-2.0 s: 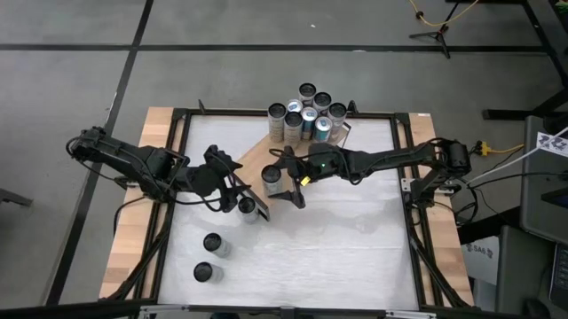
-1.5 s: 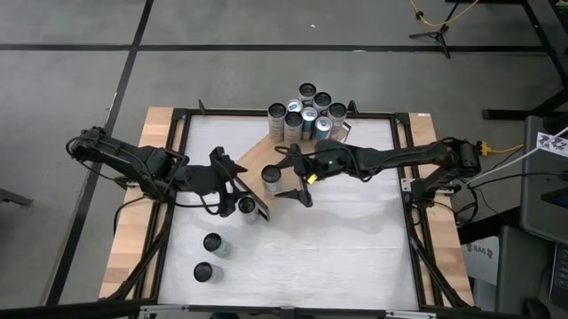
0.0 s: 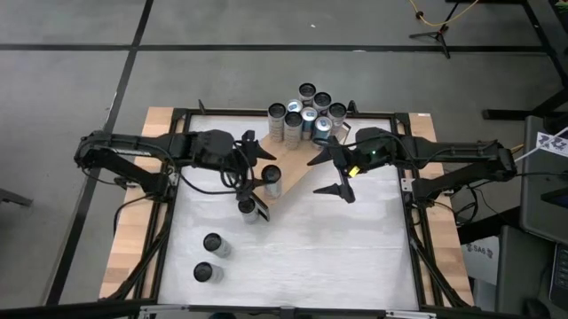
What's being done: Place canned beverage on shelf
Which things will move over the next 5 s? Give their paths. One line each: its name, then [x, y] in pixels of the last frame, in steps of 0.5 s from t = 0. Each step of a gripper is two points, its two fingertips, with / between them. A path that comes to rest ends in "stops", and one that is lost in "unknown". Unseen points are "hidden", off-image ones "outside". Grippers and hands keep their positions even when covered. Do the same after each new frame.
white can with black lid: [272, 181] [272, 181] [272, 181] [272, 181] [273, 181] [275, 178] [284, 167] [295, 155] [295, 153] [295, 151] [293, 148]
robot's left gripper: [276, 159]/[275, 181] [277, 160]/[276, 182] [278, 163]/[276, 185] [275, 162]/[274, 184] [273, 164]/[272, 185] [279, 165]/[280, 183] [285, 154]/[287, 170] [297, 142]/[301, 157] [297, 140]/[301, 155] [297, 138]/[300, 153] [295, 135]/[300, 151]
robot's right gripper: [313, 191]/[308, 166] [314, 192]/[309, 167] [314, 192]/[309, 167] [315, 192]/[309, 168] [315, 192]/[309, 168] [315, 192]/[309, 168] [313, 191]/[308, 166] [312, 186]/[306, 160] [309, 173]/[308, 146] stops

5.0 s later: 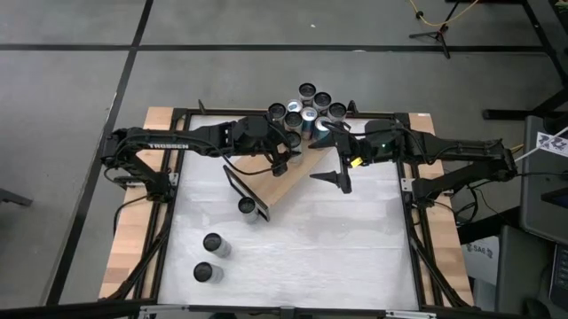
robot's left gripper: [295, 135]/[300, 150] [295, 132]/[301, 152] [294, 132]/[300, 152] [294, 136]/[299, 156] [287, 132]/[292, 153] [280, 147]/[283, 169] [280, 146]/[285, 167] [284, 150]/[289, 171] [286, 153]/[289, 174] [288, 152]/[291, 173] [291, 148]/[296, 169]

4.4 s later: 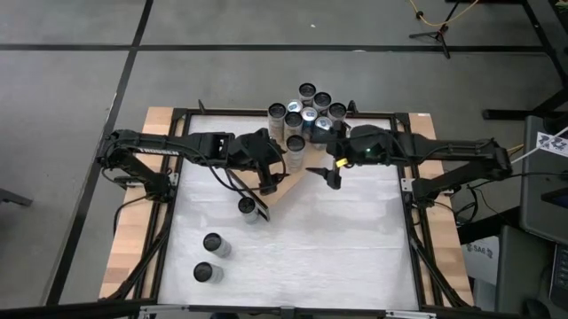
white can with black lid: [296, 153] [297, 152] [299, 151] [300, 150] [303, 148] [305, 146] stops
robot's left gripper: [286, 153]/[289, 174] [291, 150]/[295, 171] [291, 143]/[296, 163] [289, 152]/[294, 172] [294, 156]/[299, 176] [299, 149]/[304, 169] [300, 146]/[305, 166] [300, 145]/[305, 165] [284, 157]/[289, 179] [240, 201]/[248, 219] [202, 232]/[220, 240]
robot's right gripper: [305, 167]/[309, 143] [310, 165]/[314, 140] [310, 165]/[314, 141] [315, 174]/[317, 150] [312, 177]/[314, 154] [310, 176]/[313, 153] [310, 169]/[315, 146] [310, 168]/[315, 145] [310, 171]/[315, 148] stops

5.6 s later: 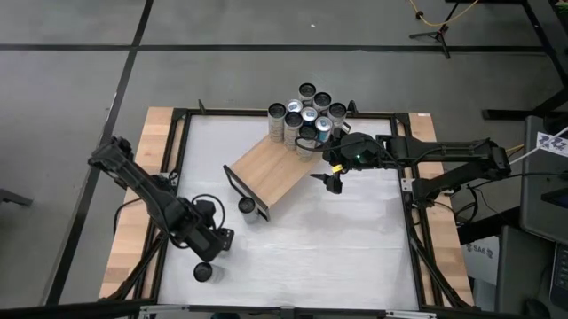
white can with black lid: [217, 245] [217, 245] hidden hidden hidden hidden [254, 230] [251, 191] [250, 167] [253, 168] [255, 169]
robot's left gripper: [201, 238]/[221, 243] [203, 238]/[223, 241] [203, 240]/[224, 243] [208, 237]/[227, 242] [208, 241]/[223, 246] [217, 232]/[228, 243] [240, 214]/[245, 229] [253, 170]/[257, 185] [238, 148]/[244, 162] [245, 152]/[250, 166] [246, 153]/[251, 168]
robot's right gripper: [310, 174]/[314, 151] [311, 174]/[315, 151] [311, 174]/[315, 151] [311, 174]/[315, 151] [312, 175]/[316, 152] [312, 176]/[315, 153] [312, 178]/[315, 155] [313, 185]/[313, 162] stops

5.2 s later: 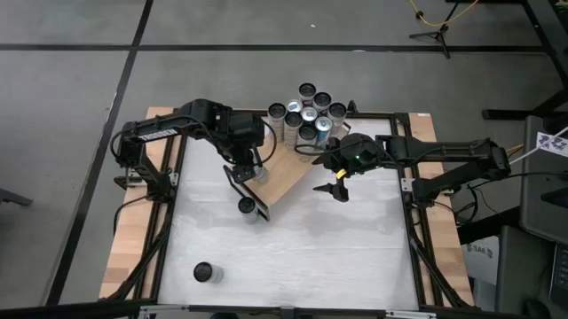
robot's left gripper: [246, 153]/[251, 168] [248, 152]/[254, 168] [250, 151]/[256, 168] [250, 149]/[255, 166] [252, 149]/[258, 166] [253, 149]/[259, 166] [259, 138]/[266, 155] [231, 134]/[237, 151] [207, 157]/[213, 175] [200, 179]/[209, 194] [219, 189]/[228, 203]

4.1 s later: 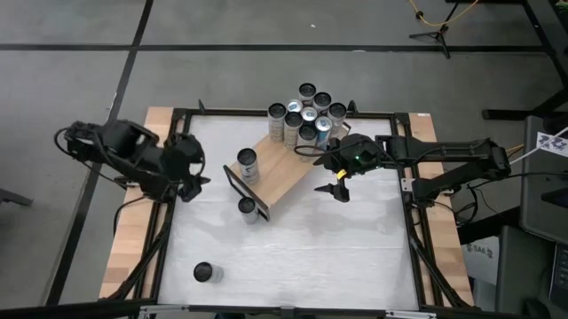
white can with black lid: [248, 167] [248, 167] [248, 167] [248, 167] [249, 166] [251, 162] [258, 154] [265, 149] [266, 147] [265, 142] [264, 138]
robot's left gripper: [204, 162]/[211, 180] [204, 184]/[213, 199] [222, 187]/[231, 201] [229, 174]/[239, 187] [237, 174]/[243, 182] [243, 165]/[247, 171] [245, 159]/[250, 164] [255, 155]/[260, 161] [261, 165]/[265, 171] [269, 159]/[274, 165] [267, 149]/[273, 154]

